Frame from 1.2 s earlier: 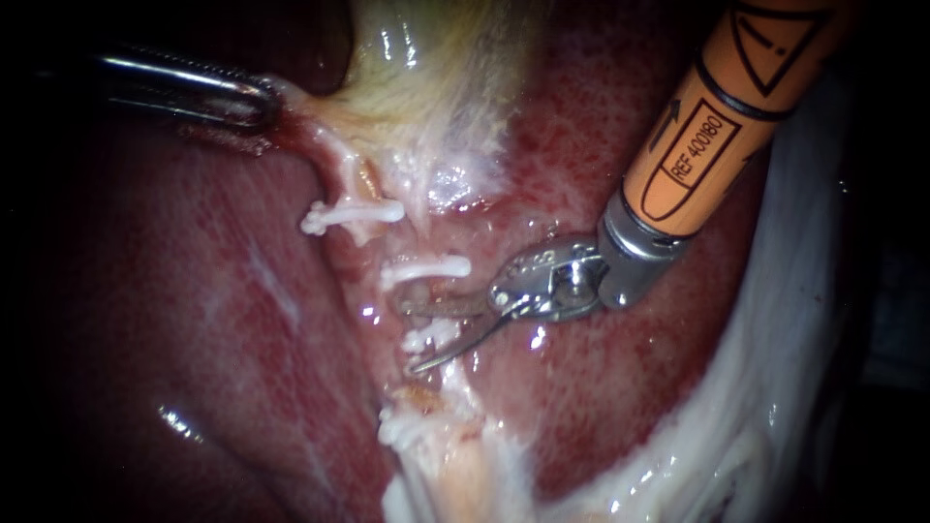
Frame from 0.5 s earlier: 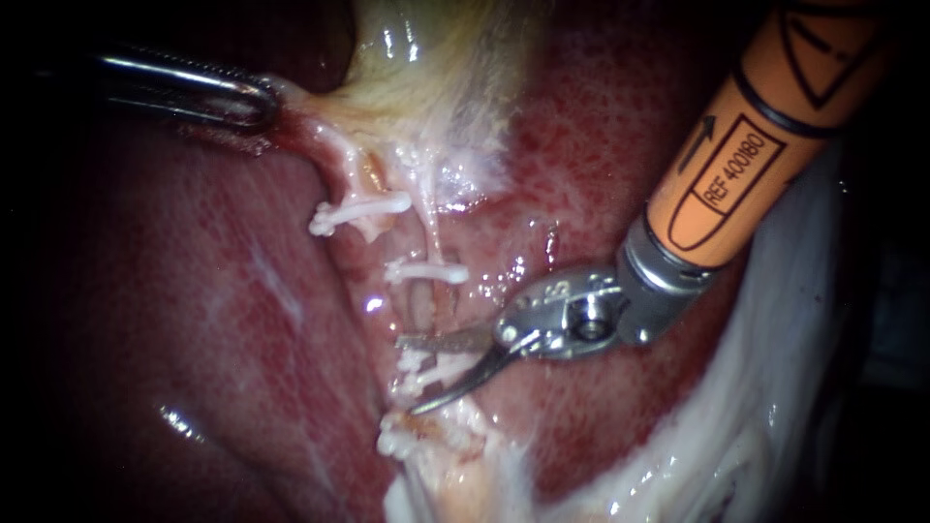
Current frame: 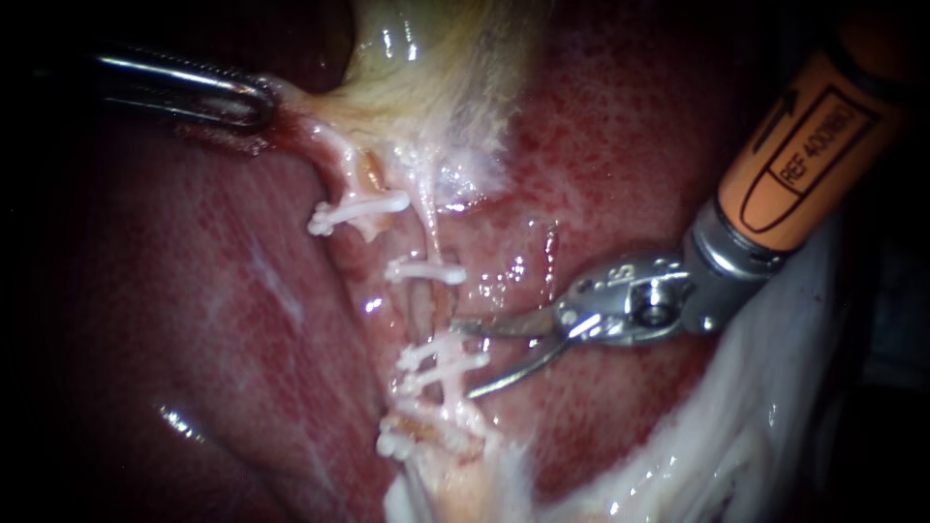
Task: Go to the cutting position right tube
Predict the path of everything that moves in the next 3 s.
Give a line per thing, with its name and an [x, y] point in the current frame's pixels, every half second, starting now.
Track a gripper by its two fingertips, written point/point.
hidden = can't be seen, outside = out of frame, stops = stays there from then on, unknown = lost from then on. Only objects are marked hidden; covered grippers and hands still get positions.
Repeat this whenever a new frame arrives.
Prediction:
thin tube with white clips: [442, 318] [442, 318] [442, 318] [436, 319] [430, 322] [425, 326] [421, 330]
right gripper: [452, 323]/[469, 395] [461, 283]/[475, 346] [418, 295]/[425, 356] [392, 304]/[398, 365] [375, 307]/[386, 365] [359, 310]/[377, 364] [348, 314]/[369, 369]

